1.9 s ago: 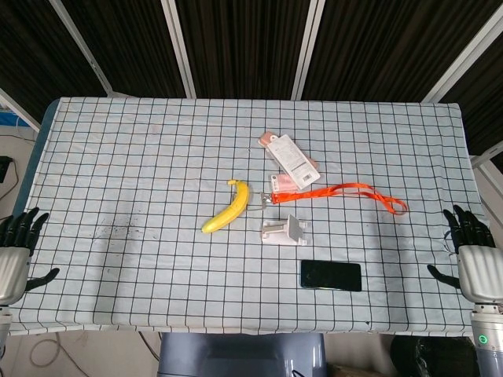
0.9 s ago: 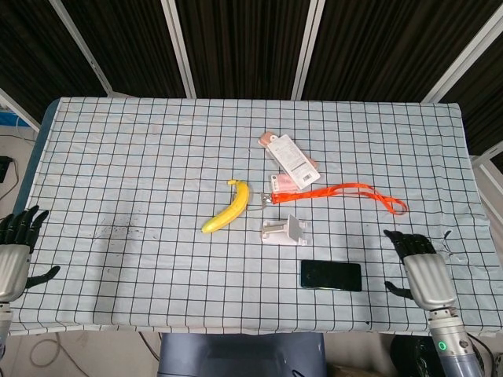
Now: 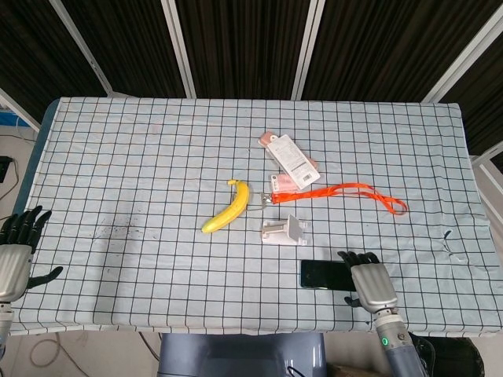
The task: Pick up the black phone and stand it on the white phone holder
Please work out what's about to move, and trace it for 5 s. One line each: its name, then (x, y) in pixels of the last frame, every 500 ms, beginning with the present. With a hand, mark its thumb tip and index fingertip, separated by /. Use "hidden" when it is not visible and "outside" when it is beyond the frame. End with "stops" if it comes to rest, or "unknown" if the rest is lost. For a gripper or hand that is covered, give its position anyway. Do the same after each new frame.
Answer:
black phone: (331, 276) (331, 276) (331, 276) (331, 276) (331, 276) (331, 276) (331, 276) (329, 267) (328, 238) (326, 216) (322, 209)
left hand: (62, 268)/(51, 211) (61, 267)/(50, 210) (61, 266)/(50, 210) (61, 265)/(50, 210) (61, 265)/(49, 210) (61, 266)/(48, 210) (61, 266)/(48, 210) (61, 266)/(47, 210) (60, 266)/(46, 210) (57, 264)/(43, 208) (55, 263)/(40, 208)
right hand: (345, 298)/(339, 253) (339, 295)/(333, 253) (336, 293)/(331, 254) (335, 291)/(332, 258) (335, 291)/(332, 258) (335, 291)/(332, 259) (335, 292)/(332, 259) (332, 284)/(331, 251) (328, 257)/(327, 227) (324, 237)/(324, 208) (318, 229)/(321, 203)

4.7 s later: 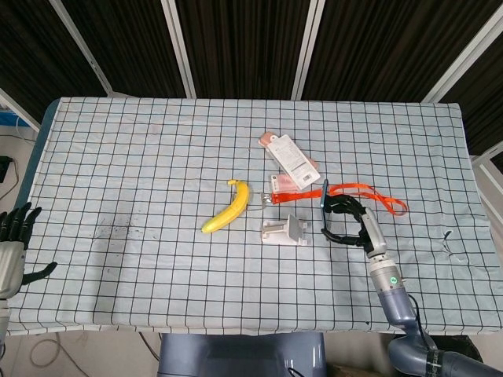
black phone: (325, 210) (318, 209) (310, 211) (305, 214) (303, 216) (301, 217) (298, 217) (296, 218) (294, 220) stops
right hand: (322, 230)/(325, 203) (314, 229)/(317, 203) (306, 231)/(310, 203) (301, 233)/(305, 206) (300, 234)/(302, 208) (298, 234)/(300, 209) (295, 233)/(298, 208) (293, 234)/(295, 210) (292, 235)/(295, 213) (293, 242)/(303, 206) (299, 246)/(318, 198)

